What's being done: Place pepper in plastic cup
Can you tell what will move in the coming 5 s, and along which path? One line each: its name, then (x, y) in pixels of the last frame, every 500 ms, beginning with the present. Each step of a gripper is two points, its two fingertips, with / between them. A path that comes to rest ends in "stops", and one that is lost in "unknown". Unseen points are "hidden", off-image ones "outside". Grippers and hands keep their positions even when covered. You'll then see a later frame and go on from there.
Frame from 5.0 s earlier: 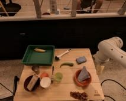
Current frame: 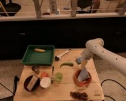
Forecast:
robot's right gripper: (82, 67)/(81, 56) (80, 67)/(80, 56) (79, 67)/(79, 56) (77, 66)/(78, 56) (75, 67)/(76, 56) (74, 67)/(76, 57) (74, 68)/(75, 58) (73, 68)/(74, 59) (72, 69)/(74, 59) (72, 69)/(74, 60) (72, 69)/(73, 60)

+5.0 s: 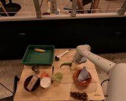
green chili pepper: (67, 64) (66, 65) (65, 65) (64, 66) (63, 66) (62, 67) (61, 68) (61, 68) (60, 69) (59, 69) (58, 70)
robot's right gripper: (72, 69)/(73, 60) (72, 70)/(73, 60) (72, 69)/(73, 61) (72, 67)/(73, 63) (73, 65)/(73, 64) (73, 64)/(73, 63) (73, 63)/(73, 63) (71, 64)/(71, 63) (69, 65)/(69, 64) (65, 67)/(65, 66) (64, 68)/(64, 68)

